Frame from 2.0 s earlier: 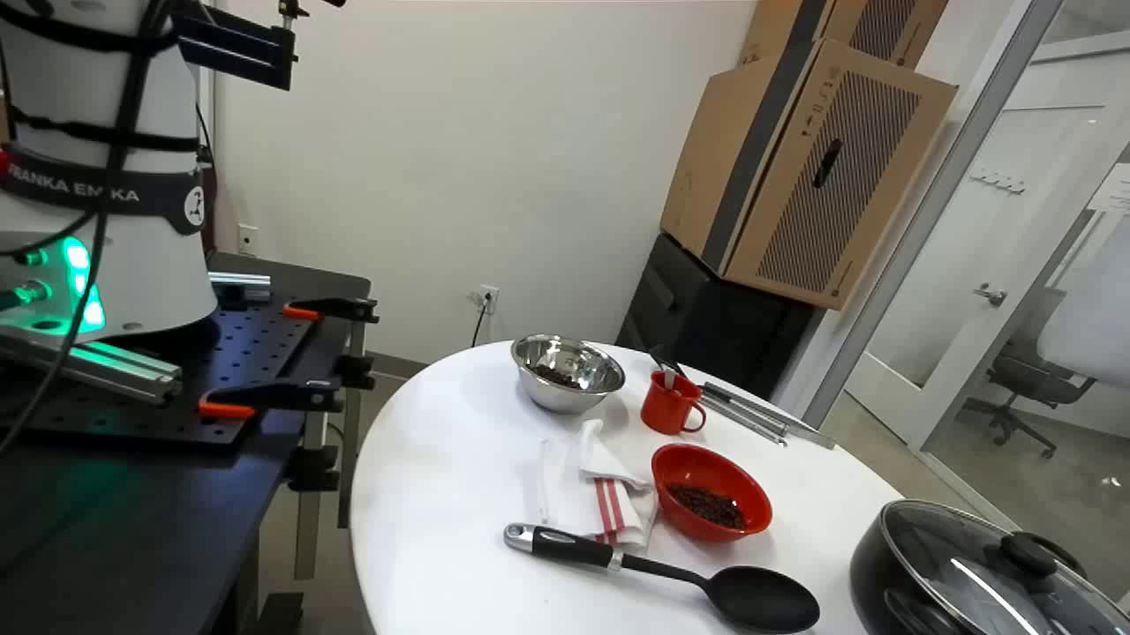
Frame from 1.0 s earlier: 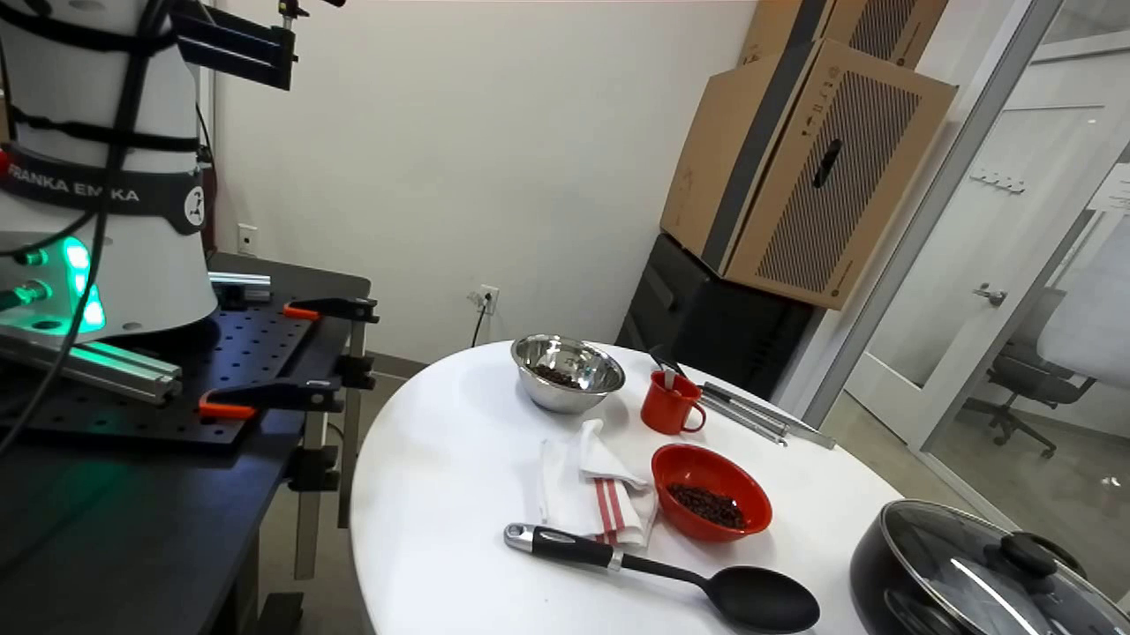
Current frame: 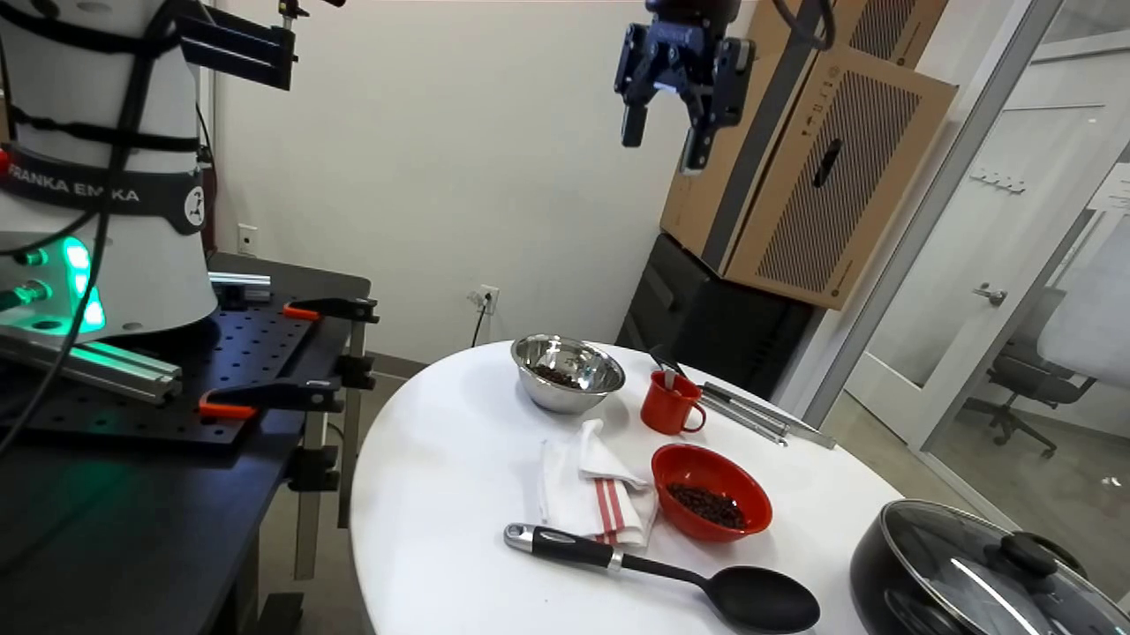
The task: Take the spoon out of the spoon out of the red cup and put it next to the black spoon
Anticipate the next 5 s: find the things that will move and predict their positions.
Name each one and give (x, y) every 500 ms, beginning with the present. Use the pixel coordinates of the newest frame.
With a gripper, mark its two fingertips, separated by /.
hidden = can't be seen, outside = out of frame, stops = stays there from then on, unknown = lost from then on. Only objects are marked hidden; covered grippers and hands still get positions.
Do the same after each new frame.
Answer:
gripper: (689, 172)/(633, 148) (702, 244)/(658, 217) (707, 247)/(663, 219) (681, 269)/(640, 239) (673, 287)/(633, 257) (683, 306)/(645, 277) (677, 335)/(656, 306) (674, 358)/(664, 329) (672, 370)/(667, 341) (672, 373)/(668, 344) (669, 382)/(666, 353)

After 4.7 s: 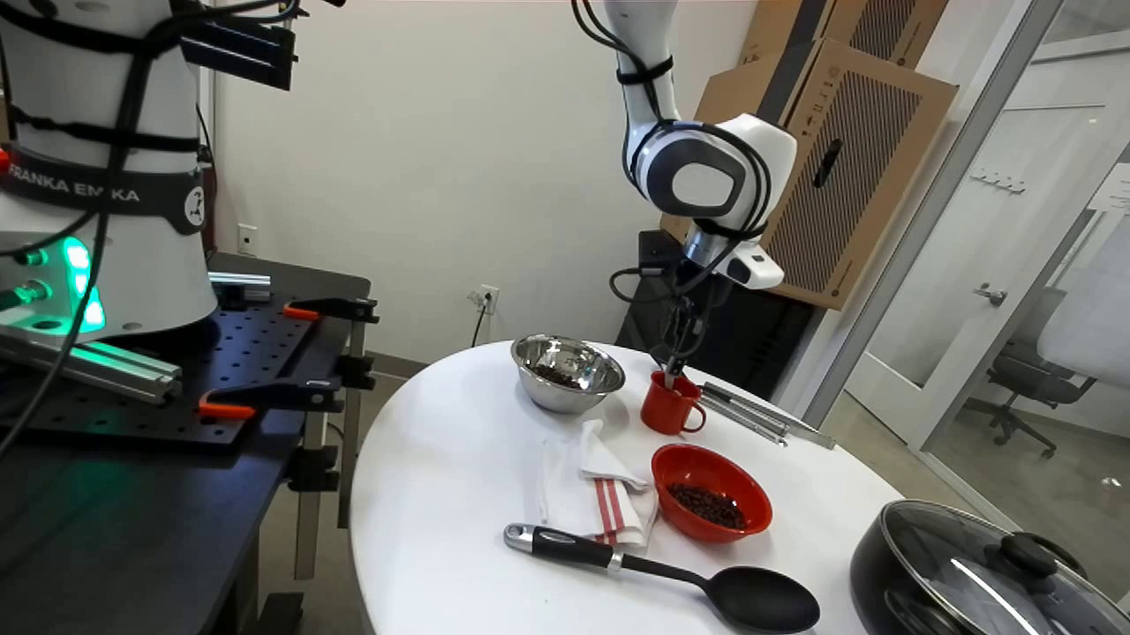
silver metal spoon: (669, 393) (669, 393) (669, 393) (672, 393) (676, 392) (683, 385) (699, 340) (700, 310) (697, 297) (699, 299) (711, 309)
red cup: (671, 404) (671, 404) (671, 404) (676, 407) (682, 411) (691, 412) (702, 407) stops
gripper: (672, 375)/(669, 346) (665, 384)/(663, 355) (666, 384)/(666, 365) (671, 381)/(671, 369) (674, 375)/(674, 373) (676, 369)/(676, 368) (693, 318)/(692, 317) (693, 291)/(693, 290) stops

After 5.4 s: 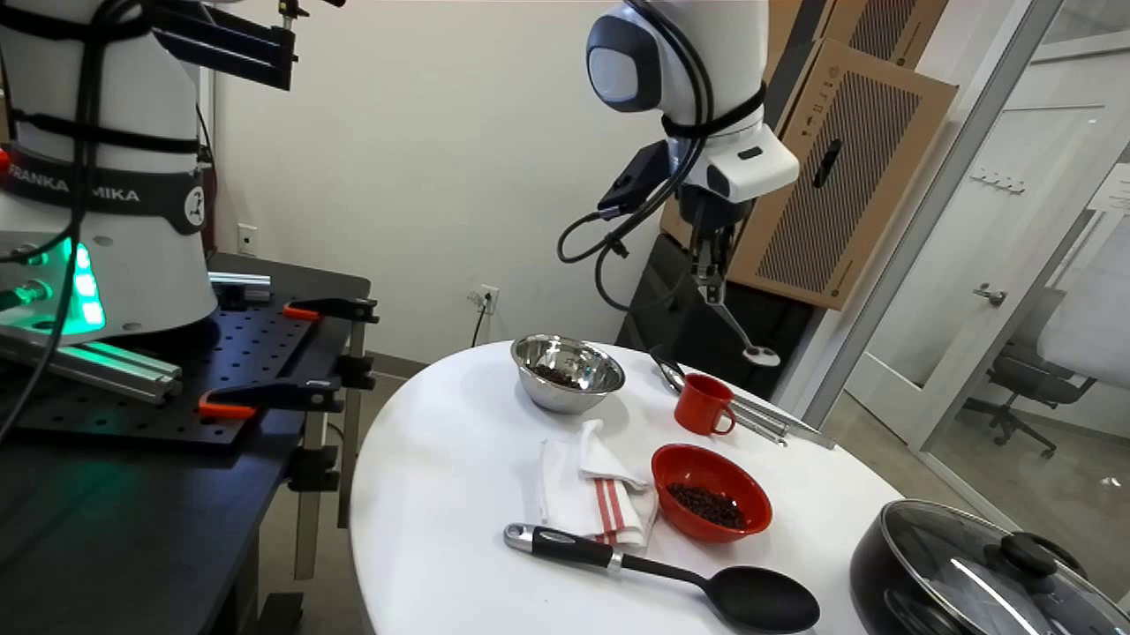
silver metal spoon: (740, 332) (728, 371) (723, 376) (712, 399) (689, 421) (650, 466) (631, 511) (650, 519) (648, 521) (648, 531) (650, 531)
gripper: (715, 303)/(716, 302) (705, 337)/(707, 336) (696, 341)/(698, 339) (686, 353)/(688, 351) (651, 365)/(653, 364) (610, 404)/(612, 402) (596, 451)/(598, 449) (612, 454)/(615, 453) (609, 459)/(611, 457) (585, 472)/(620, 451) (555, 462)/(613, 431)

